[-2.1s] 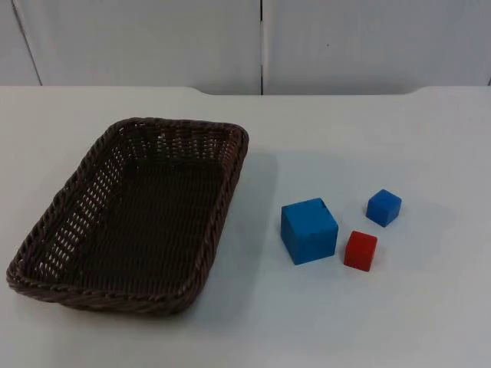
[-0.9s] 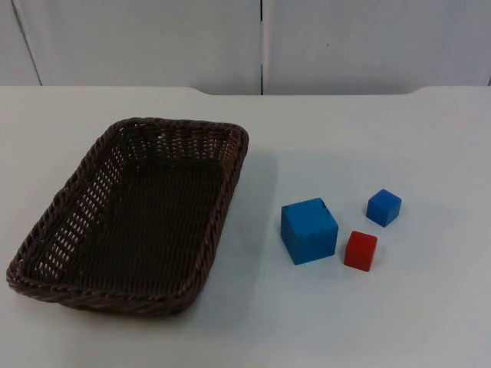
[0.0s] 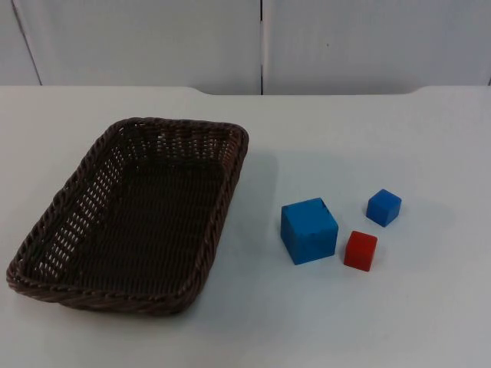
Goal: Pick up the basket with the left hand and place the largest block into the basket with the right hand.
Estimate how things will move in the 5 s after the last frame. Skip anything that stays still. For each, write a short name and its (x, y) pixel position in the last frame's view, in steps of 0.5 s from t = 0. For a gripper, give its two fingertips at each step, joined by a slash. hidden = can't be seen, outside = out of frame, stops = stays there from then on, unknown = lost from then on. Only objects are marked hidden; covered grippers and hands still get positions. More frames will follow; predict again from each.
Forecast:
brown wicker basket: (132, 216) (132, 216) (132, 216) (132, 216) (132, 216) (132, 216) (132, 216) (132, 216) (139, 217) (147, 198) (135, 188)
robot's left gripper: outside outside outside/(5, 72) outside/(49, 91) (23, 133)/(90, 124) (46, 174)/(107, 165) (71, 185)/(126, 176) (77, 204)/(130, 195) (99, 201)/(107, 200) (107, 200)/(115, 197) (89, 130)/(98, 127)

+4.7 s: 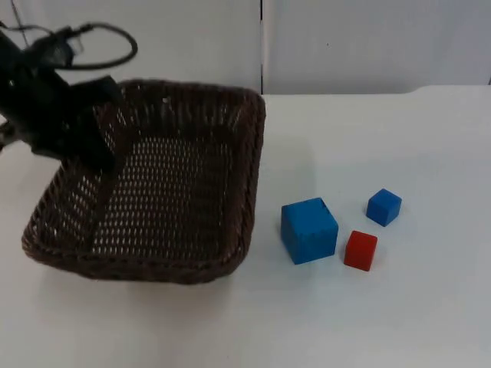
brown wicker basket: (148, 182) (124, 193) (106, 212) (108, 230) stops
robot's left gripper: (102, 167)/(110, 164) (73, 134)/(82, 130) (26, 195)/(36, 190) (27, 210)/(37, 205) stops
robot's right gripper: outside outside outside outside outside outside outside outside outside (419, 167)/(481, 142) (340, 174)/(407, 152)

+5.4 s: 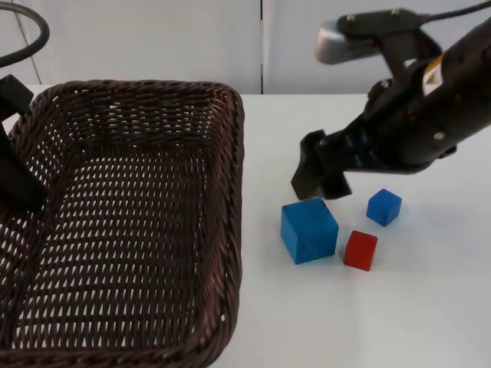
large blue block: (309, 231) (309, 231) (309, 231) (309, 231) (310, 231) (310, 231) (310, 196) (329, 96) (361, 22) (373, 13) (286, 45)
robot's right gripper: (308, 188)/(370, 167) (292, 222)/(350, 201) (272, 231)/(327, 210) (269, 229)/(322, 210) (276, 233)/(321, 216) (284, 230)/(314, 219) (282, 216)/(312, 206) (298, 84)/(333, 75) (338, 0)/outside (341, 7)/outside (256, 31)/(296, 14)

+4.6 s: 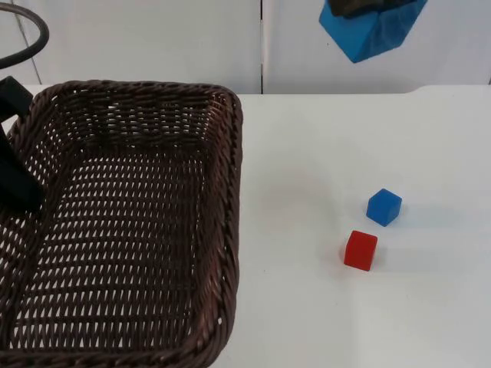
brown wicker basket: (106, 228) (105, 225) (105, 225) (104, 227) (104, 228) (103, 230) (101, 230) (100, 229) (126, 235) (159, 243) (192, 250)
large blue block: (373, 15) (264, 53) (205, 82) (193, 111) (180, 140) (168, 169) (167, 169) (166, 169) (185, 178) (210, 189) (234, 201)
robot's left gripper: (26, 207)/(36, 202) (26, 205)/(35, 200) (26, 205)/(35, 200) (25, 204)/(35, 200) (25, 204)/(35, 200) (24, 205)/(34, 200) (24, 205)/(34, 200) (22, 206)/(32, 202) (29, 183)/(39, 178) (66, 188)/(74, 182) (134, 242)/(141, 238)
robot's right gripper: (340, 7)/outside (230, 44)/(270, 25) (167, 76)/(208, 54) (133, 110)/(172, 88) (133, 151)/(168, 129) (121, 152)/(175, 120) (142, 64)/(204, 34) (261, 48)/(322, 12) (281, 26)/outside stops

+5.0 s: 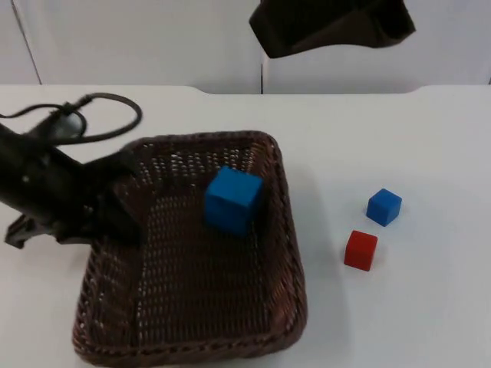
brown wicker basket: (192, 250) (196, 252) (201, 254) stops
large blue block: (234, 201) (240, 205) (246, 209) stops
robot's left gripper: (134, 242)/(141, 238) (144, 247)/(151, 243) (126, 256)/(175, 229) (79, 204)/(141, 184) (49, 137)/(118, 117) (6, 121)/(84, 103) outside/(15, 13) outside outside outside outside
robot's right gripper: (282, 28)/outside (283, 30)/outside (283, 30)/outside (283, 30)/outside (284, 25)/outside (317, 63)/(376, 26) (438, 134)/(483, 84) outside outside outside outside

